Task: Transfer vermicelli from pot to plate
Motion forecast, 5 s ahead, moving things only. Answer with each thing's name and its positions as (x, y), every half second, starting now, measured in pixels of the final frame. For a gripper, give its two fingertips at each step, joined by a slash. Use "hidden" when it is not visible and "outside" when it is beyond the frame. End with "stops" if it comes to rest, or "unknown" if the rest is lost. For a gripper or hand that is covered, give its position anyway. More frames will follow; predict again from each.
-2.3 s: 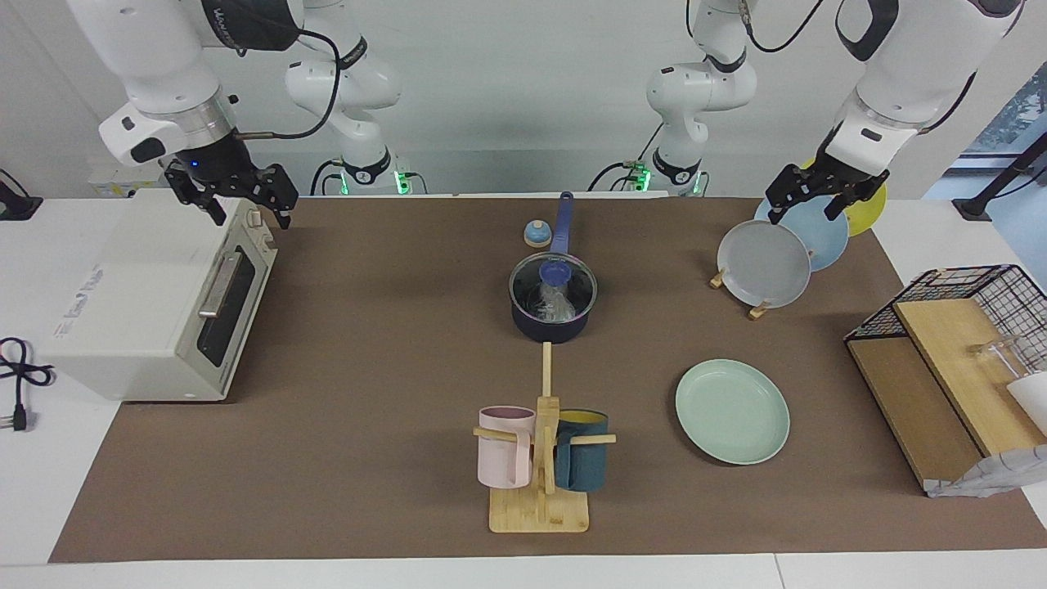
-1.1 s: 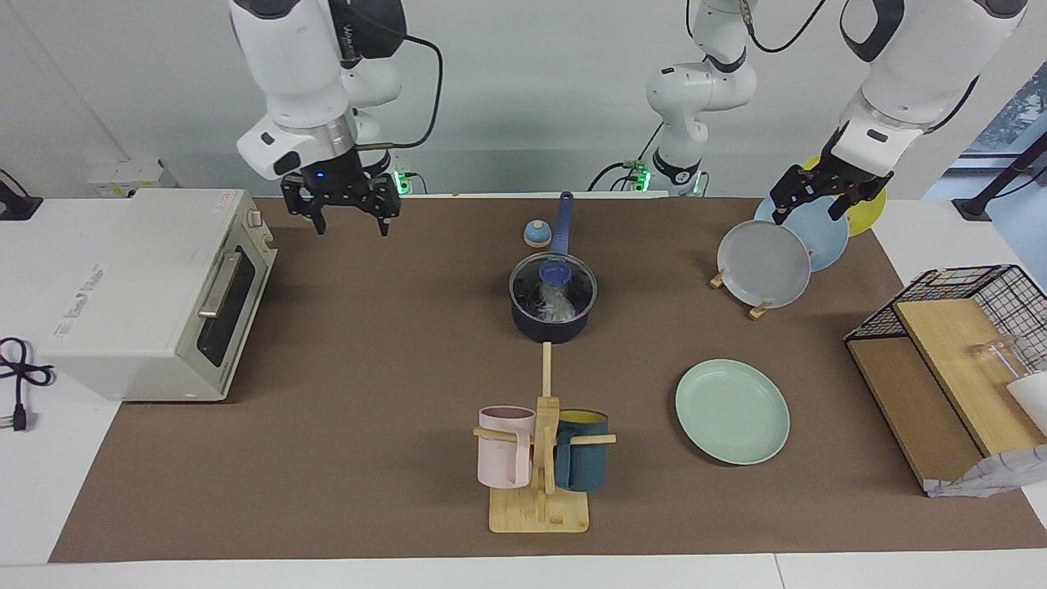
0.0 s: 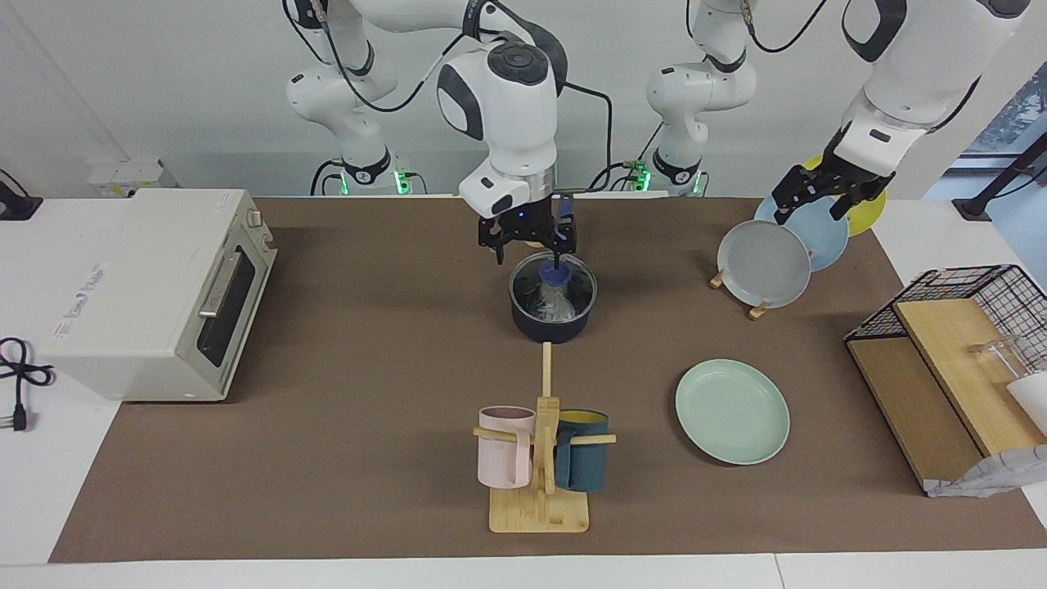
glass lid with blue knob: (553, 288) (553, 288) (553, 288) (553, 288) (553, 288) (553, 288) (547, 288) (482, 317) (405, 338) (354, 353) (346, 360)
robot's left gripper: (784, 220)/(835, 215) (784, 220)/(835, 215) (784, 220)/(835, 215) (781, 220)/(833, 215) (777, 220)/(830, 216) (774, 220)/(827, 216) (768, 221)/(822, 217) (729, 231)/(782, 227) (582, 241)/(631, 242) (528, 280)/(572, 281) (529, 292)/(571, 293)
robot's right gripper: (503, 262)/(554, 266) (539, 272)/(587, 277) (535, 276)/(581, 282) (532, 274)/(575, 280) (536, 275)/(571, 280) (539, 275)/(570, 279) (536, 272)/(569, 276) (470, 300)/(506, 301) (382, 324)/(419, 323) (329, 343)/(366, 340) (319, 351)/(354, 347)

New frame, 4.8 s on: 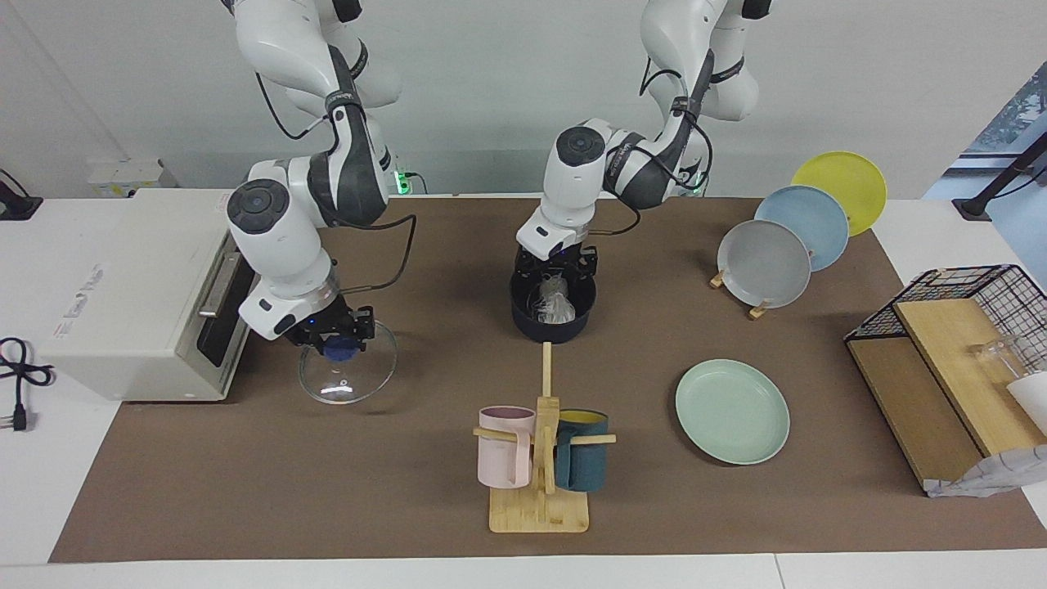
white vermicelli bundle: (555, 301) (555, 301) (555, 301) (582, 295) (609, 289) (731, 320) (759, 384) (752, 408) stops
robot's left gripper: (529, 286)/(572, 287) (528, 299)/(570, 300) (529, 307)/(568, 309) (543, 312)/(555, 313) (593, 279)/(607, 280) (727, 306)/(742, 306) (758, 379)/(770, 379) (745, 400)/(758, 400) (739, 399)/(777, 400) (770, 334)/(824, 335) (778, 231)/(833, 228)
robot's right gripper: (326, 351)/(361, 347) (325, 349)/(359, 345) (328, 345)/(360, 341) (324, 344)/(357, 340) (311, 338)/(358, 333) (258, 268)/(315, 264) (229, 225)/(290, 222) (219, 218)/(281, 218) (225, 219)/(287, 219) (222, 217)/(283, 217) (211, 214)/(272, 215)

